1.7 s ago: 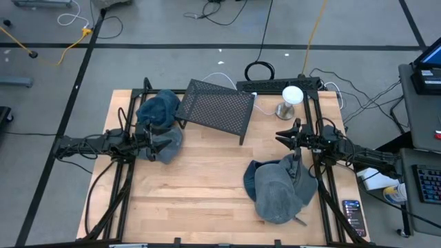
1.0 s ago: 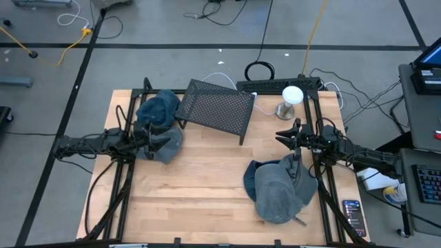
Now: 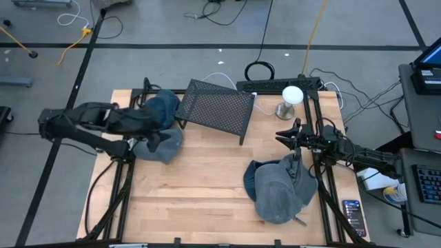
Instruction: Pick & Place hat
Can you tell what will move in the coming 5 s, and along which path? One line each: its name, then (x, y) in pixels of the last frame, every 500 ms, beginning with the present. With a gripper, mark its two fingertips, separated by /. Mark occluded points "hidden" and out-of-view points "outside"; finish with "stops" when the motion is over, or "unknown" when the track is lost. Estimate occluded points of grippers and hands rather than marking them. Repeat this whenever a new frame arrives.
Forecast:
gray baseball cap: (158, 143) (158, 143) (158, 143) (158, 143) (158, 143) (158, 143) (158, 143) (158, 144) (163, 147) (186, 147) (210, 147)
robot's left gripper: (166, 127)/(172, 137) (166, 139)/(174, 149) (164, 143)/(174, 151) (163, 146)/(173, 155) (154, 148)/(161, 160) (153, 149)/(157, 161) (154, 145)/(157, 157) (155, 154)/(156, 155) (161, 159)/(161, 159) (180, 165)/(180, 165) (204, 163)/(204, 163)

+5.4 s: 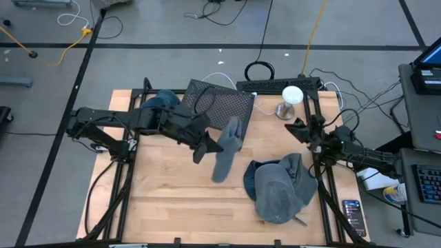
gray baseball cap: (228, 147) (236, 128) (213, 102) (186, 83) (176, 76) (197, 81) (209, 84) (232, 81) (253, 77) (256, 71) (248, 71)
robot's left gripper: (224, 149)/(224, 149) (232, 133)/(232, 133) (206, 107)/(206, 107) (166, 87)/(166, 87) (161, 82)/(161, 82) (186, 86)/(186, 86) (188, 82)/(187, 84) (193, 67)/(186, 75) (199, 74)/(189, 75) (204, 74)/(197, 69) (209, 69)/(205, 59)
robot's right gripper: (284, 129)/(282, 127) (286, 127)/(284, 126) (284, 118)/(279, 114) (254, 96)/(253, 91) (219, 98)/(218, 89) (210, 110)/(208, 99) (210, 106)/(210, 105) (233, 98)/(233, 98) (266, 91)/(266, 91) (278, 77)/(278, 77) (268, 69)/(268, 69)

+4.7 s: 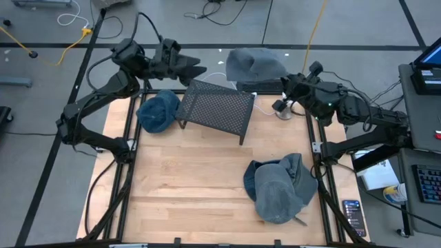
gray baseball cap: (256, 69) (243, 73) (242, 67) (238, 71) (236, 72) (235, 72) (226, 76) (213, 80) (210, 89) (206, 99) (213, 107)
robot's left gripper: (207, 70)/(201, 62) (209, 69)/(205, 60) (210, 72)/(207, 62) (209, 68)/(207, 58) (211, 68)/(209, 60) (209, 62)/(209, 62) (204, 55)/(204, 54) (200, 56)/(200, 56) (206, 70)/(206, 70) (205, 80)/(205, 80) (216, 93)/(216, 93)
robot's right gripper: (279, 71)/(279, 71) (265, 66)/(265, 65) (263, 59)/(263, 58) (259, 63)/(259, 63) (257, 66)/(257, 65) (257, 66)/(257, 65) (248, 88)/(254, 79) (245, 115)/(262, 97) (248, 135)/(264, 115) (250, 135)/(266, 114) (252, 138)/(267, 117)

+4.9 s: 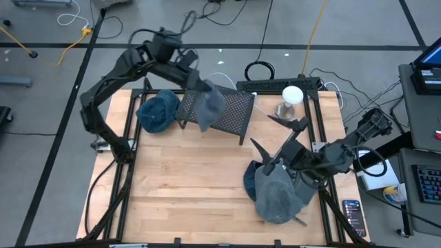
gray baseball cap: (210, 105) (227, 113) (228, 113) (229, 113) (229, 111) (229, 109) (228, 109) stops
robot's left gripper: (212, 90)/(212, 90) (228, 99)/(228, 99) (229, 100)/(229, 100) (228, 97)/(228, 97) (228, 87)/(228, 87) (227, 91)/(227, 91) (225, 91)/(225, 93) (218, 82)/(222, 92) (212, 99)/(219, 110) (205, 89)/(214, 99) (209, 110)/(216, 121)

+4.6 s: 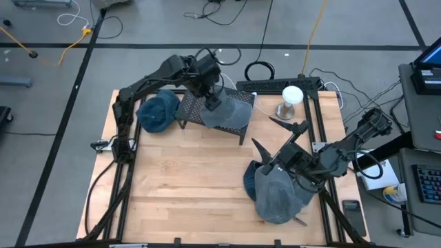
gray baseball cap: (278, 193) (278, 193) (278, 193) (278, 193) (278, 193) (278, 193) (278, 193) (277, 194) (275, 194) (275, 195) (277, 203)
robot's left gripper: (206, 95)/(215, 104) (210, 107)/(218, 118) (219, 99)/(227, 110) (226, 95)/(233, 106) (212, 97)/(222, 104) (200, 107)/(210, 114) (194, 114)/(203, 123) (194, 118)/(200, 129) stops
robot's right gripper: (252, 138)/(268, 118) (251, 140)/(267, 120) (251, 140)/(267, 120) (251, 139)/(267, 120) (251, 141)/(267, 122) (238, 168)/(240, 145) (256, 158)/(258, 143) (261, 136)/(265, 126) (265, 157)/(268, 148) (267, 179)/(267, 170) (270, 183)/(270, 179)

